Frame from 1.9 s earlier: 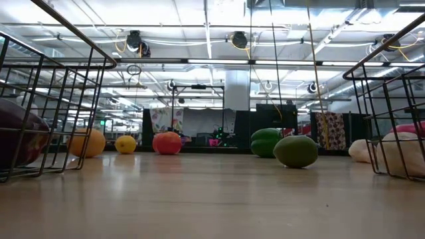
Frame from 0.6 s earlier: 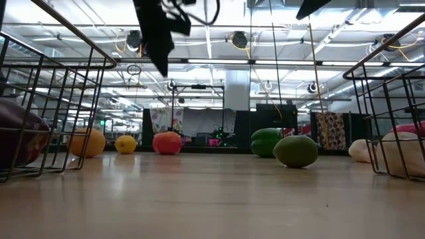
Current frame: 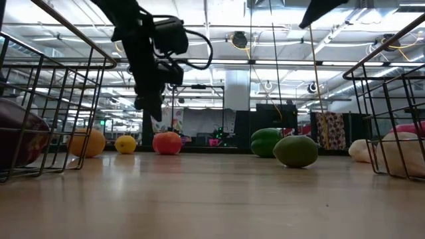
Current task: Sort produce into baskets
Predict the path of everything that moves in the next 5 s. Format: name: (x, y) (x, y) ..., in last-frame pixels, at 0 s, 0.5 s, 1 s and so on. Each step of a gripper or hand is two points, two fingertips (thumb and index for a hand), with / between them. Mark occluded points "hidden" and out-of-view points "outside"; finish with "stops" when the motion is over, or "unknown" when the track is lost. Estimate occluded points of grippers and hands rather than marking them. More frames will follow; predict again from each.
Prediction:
robot's left gripper: (160, 115)/(160, 119) (166, 116)/(165, 120) (162, 115)/(161, 119) (160, 126)/(158, 131) (162, 124)/(160, 128) (163, 125)/(161, 130) (165, 126)/(163, 130) (165, 129)/(163, 133) (163, 131)/(163, 131) (168, 100)/(168, 101) (162, 108)/(161, 115)
robot's right gripper: (300, 28)/(302, 25) (307, 36)/(308, 32) stops

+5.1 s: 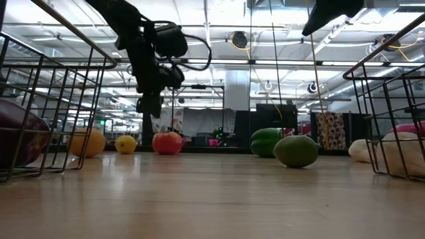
red tomato: (167, 143) (167, 143) (166, 143) (166, 143) (166, 143) (166, 143) (166, 143) (177, 142) (181, 143) stops
robot's left gripper: (159, 109)/(158, 116) (162, 111)/(160, 119) (164, 117)/(162, 124) (164, 122)/(162, 129) (162, 122)/(160, 129) (163, 122)/(161, 129) (162, 123)/(159, 130) (160, 130)/(158, 134) (165, 124)/(163, 128) (175, 123)/(173, 127) (175, 122)/(174, 126)

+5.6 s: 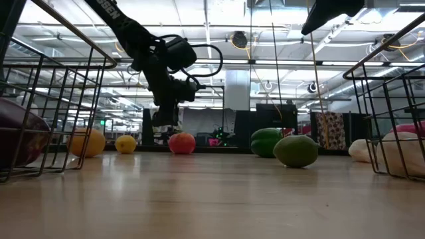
red tomato: (181, 143) (182, 143) (182, 143) (182, 143) (182, 143) (183, 143) (184, 143) (185, 143) (188, 142) stops
robot's left gripper: (176, 119)/(176, 124) (177, 122)/(176, 128) (176, 125)/(174, 132) (179, 122)/(177, 129) (178, 124)/(177, 131) (177, 127)/(175, 132) (176, 128)/(175, 131) (178, 132)/(177, 135) (182, 124)/(181, 127) (190, 92)/(190, 94) (167, 54)/(168, 55)
robot's right gripper: (302, 35)/(303, 31) (302, 35)/(303, 31) (302, 35)/(303, 31) (302, 35)/(303, 31) (302, 35)/(303, 31) (302, 35)/(303, 31) (302, 35)/(303, 31) (302, 35)/(303, 31) (302, 35)/(303, 31) (297, 33)/(298, 29) (255, 48)/(257, 47)

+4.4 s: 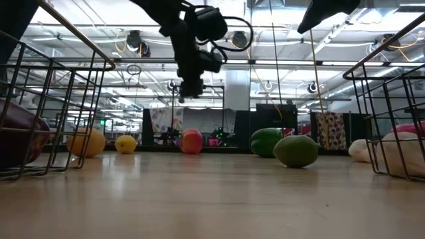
red tomato: (191, 141) (191, 141) (191, 141) (190, 141) (190, 141) (181, 141) (168, 142) (160, 143) stops
human hand: outside outside outside (286, 23)/(292, 35) (97, 34)/(219, 101) (153, 79)/(200, 109) outside outside outside outside outside
robot's left gripper: (194, 93)/(194, 96) (172, 63)/(173, 63) (144, 56)/(146, 57) (133, 68)/(133, 68) (129, 67)/(129, 67) (126, 65)/(126, 65) (126, 65)/(126, 65) (133, 55)/(134, 55) (137, 33)/(138, 33) stops
robot's right gripper: (299, 33)/(300, 30) (271, 43)/(274, 41) (216, 58)/(217, 58) (203, 114)/(203, 114) (190, 126)/(190, 126) (187, 132)/(187, 132) (183, 117)/(183, 117) (174, 109)/(174, 109) (170, 112)/(170, 112) (165, 117)/(165, 117) (166, 124)/(166, 124)

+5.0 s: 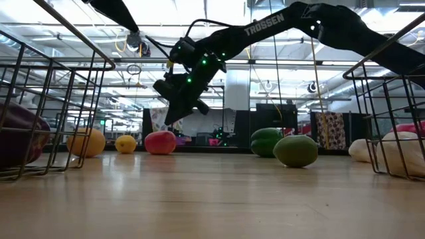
red tomato: (160, 143) (157, 142) (153, 142) stops
robot's left gripper: (137, 31)/(137, 31) (137, 31)/(137, 31) (134, 32)/(134, 31) (131, 31)/(130, 31) (125, 53)/(126, 54) (127, 52)/(127, 53) (127, 52)/(128, 53) (127, 53)/(127, 54) (126, 54)/(126, 55) (121, 57)/(120, 58) (113, 56)/(112, 56)
robot's right gripper: (166, 124)/(166, 124) (162, 133)/(162, 133) (171, 143)/(171, 143) (162, 112)/(162, 112) (152, 107)/(153, 107) (153, 115)/(158, 116) (147, 121)/(151, 122) (148, 132)/(152, 132) (150, 133)/(154, 133) (156, 122)/(160, 122) (159, 120)/(160, 118)

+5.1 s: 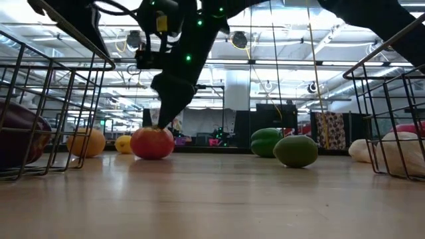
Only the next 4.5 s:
robot's left gripper: (109, 58)/(108, 58) (99, 59)/(98, 60) (105, 47)/(104, 47) (119, 35)/(117, 35) (124, 33)/(122, 33) stops
robot's right gripper: (160, 126)/(162, 124) (211, 119)/(208, 113) (184, 79)/(184, 76) (161, 95)/(163, 86) (152, 120)/(153, 109) (158, 127)/(157, 116) (155, 123)/(155, 117) stops

